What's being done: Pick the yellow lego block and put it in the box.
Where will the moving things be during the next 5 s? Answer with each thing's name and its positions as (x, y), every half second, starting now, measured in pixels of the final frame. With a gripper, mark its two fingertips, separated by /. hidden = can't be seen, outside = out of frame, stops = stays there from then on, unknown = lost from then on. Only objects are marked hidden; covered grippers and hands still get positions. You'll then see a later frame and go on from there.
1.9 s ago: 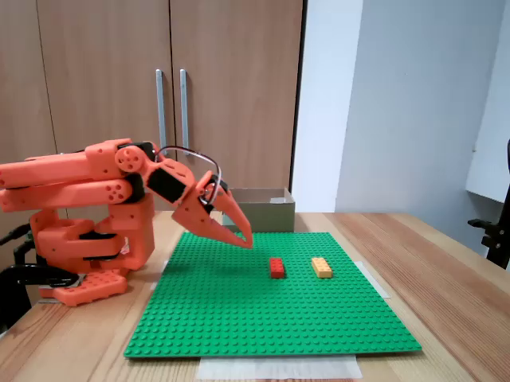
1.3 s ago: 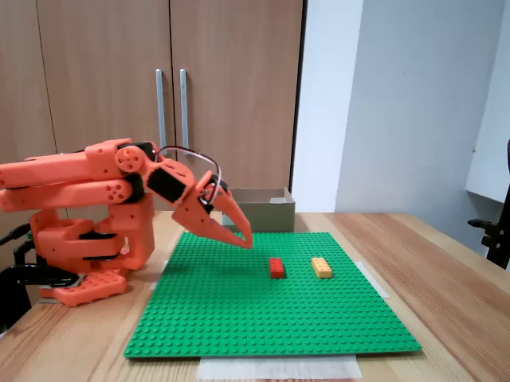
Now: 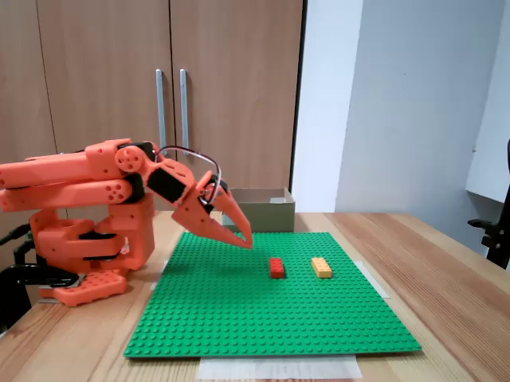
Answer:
gripper: (244, 261)/(244, 261) (244, 261)/(244, 261) (244, 261)/(244, 261) (244, 261)/(244, 261) (244, 261)/(244, 261) (244, 261)/(244, 261) (244, 262)/(244, 262) (239, 265)/(239, 265) (241, 238)/(242, 237) (267, 231)/(279, 229) (309, 242)/(344, 236)

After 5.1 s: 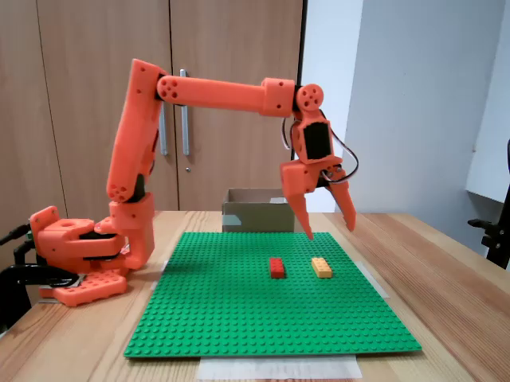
yellow lego block: (321, 267) (321, 267) (321, 267) (321, 267) (321, 267) (322, 268) (327, 230) (331, 192) (313, 173) (281, 159) (265, 167)
gripper: (314, 242)/(352, 236) (310, 252)/(341, 250) (309, 263)/(339, 261) (310, 270)/(342, 268) (312, 276)/(340, 274) (315, 279)/(331, 277) (318, 278)/(328, 276) (340, 214)/(349, 209) (313, 159)/(320, 153) (280, 155)/(284, 150) (259, 178)/(263, 174)

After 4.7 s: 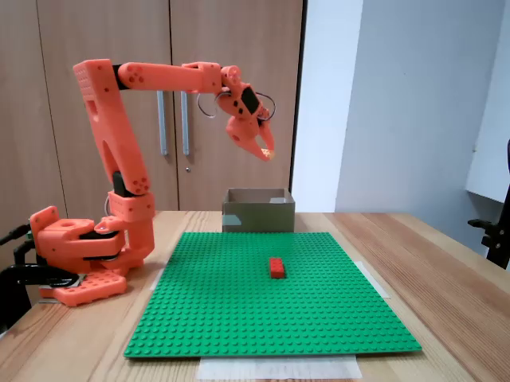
yellow lego block: (268, 153) (263, 177) hidden hidden hidden hidden hidden hidden hidden hidden hidden
gripper: (268, 158)/(272, 153) (259, 186)/(264, 182) (260, 209)/(265, 206) (262, 219)/(267, 217) (255, 216)/(259, 214) (255, 217)/(260, 215) (259, 220)/(264, 218) (261, 224)/(269, 220) (268, 202)/(272, 199) (264, 177)/(265, 177) (275, 165)/(275, 165)

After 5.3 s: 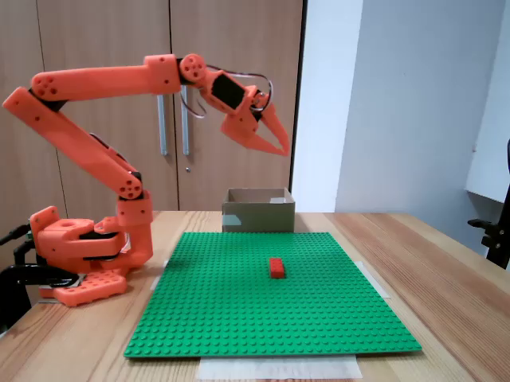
gripper: (290, 154)/(290, 154) (282, 182)/(282, 182) (262, 222)/(262, 222) (253, 247)/(253, 247) (243, 261)/(243, 261) stops

